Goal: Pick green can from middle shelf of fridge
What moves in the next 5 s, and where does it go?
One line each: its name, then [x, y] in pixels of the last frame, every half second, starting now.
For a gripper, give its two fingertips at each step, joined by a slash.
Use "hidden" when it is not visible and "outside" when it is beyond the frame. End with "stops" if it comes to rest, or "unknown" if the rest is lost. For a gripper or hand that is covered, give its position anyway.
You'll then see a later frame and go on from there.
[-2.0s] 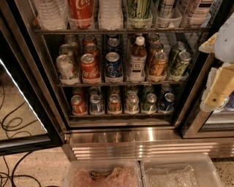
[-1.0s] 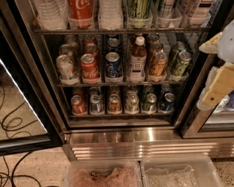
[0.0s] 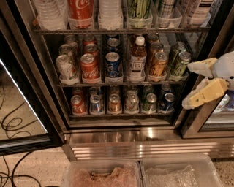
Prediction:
robot gripper: [184, 106]/[188, 66] [181, 105]/[184, 66] [168, 106]/[176, 72] [156, 109]/[169, 79] [154, 109]/[169, 82] [150, 114]/[171, 89] [148, 115]/[173, 91] [140, 124]/[171, 98] [137, 127]/[169, 101] [140, 122]/[176, 104] [147, 118]/[185, 107]

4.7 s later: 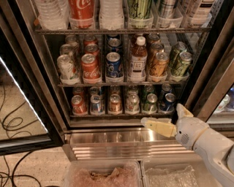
robot gripper: [141, 121]/[179, 104] [146, 116]/[184, 105] [144, 110]/[184, 101] [142, 105]/[183, 97] [137, 100]/[179, 92] [130, 95]/[173, 87] [131, 91]/[175, 85] [133, 88]/[176, 85] [139, 81]/[181, 85] [141, 82]/[183, 86] [143, 81]/[186, 87]

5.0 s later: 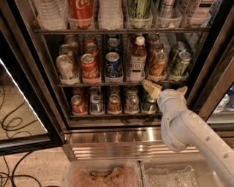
robot gripper: [143, 81]/[186, 87] [143, 80]/[185, 87] [146, 79]/[182, 85] [148, 78]/[183, 84] [150, 77]/[183, 82] [150, 77]/[182, 82] [150, 78]/[182, 83] [153, 79]/[183, 84] [159, 82]/[188, 89] [161, 79]/[191, 86] [162, 78]/[192, 85]

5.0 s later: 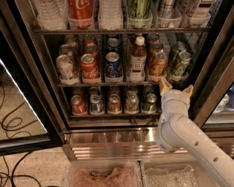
robot gripper: [162, 78]/[192, 85] [164, 72]/[194, 81] [165, 72]/[192, 80] [168, 74]/[191, 81] [170, 75]/[188, 81] [172, 75]/[185, 79] [173, 75]/[182, 78] [172, 74]/[184, 77] [168, 70]/[188, 76] [167, 68]/[190, 76] [167, 66]/[192, 75]

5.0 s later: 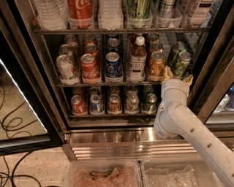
green soda can: [181, 65] [180, 65] [180, 64] [178, 61] stops
robot gripper: [167, 66]/[192, 75] [167, 67]/[189, 74] [171, 68]/[185, 72] [171, 69]/[178, 70] [168, 67]/[187, 73] [165, 65]/[193, 75] [166, 62]/[192, 72] [168, 61]/[191, 69] [168, 61]/[188, 67] stops

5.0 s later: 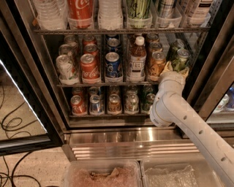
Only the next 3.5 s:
green soda can: [180, 62] [182, 63] [184, 68] [184, 68] hidden hidden hidden hidden
robot gripper: [169, 62]/[188, 67] [174, 61]/[190, 65] [184, 60]/[190, 61] [185, 59]/[190, 60] [187, 56]/[192, 58] [189, 55]/[194, 56] [191, 57]/[196, 58] [195, 63]/[200, 64]

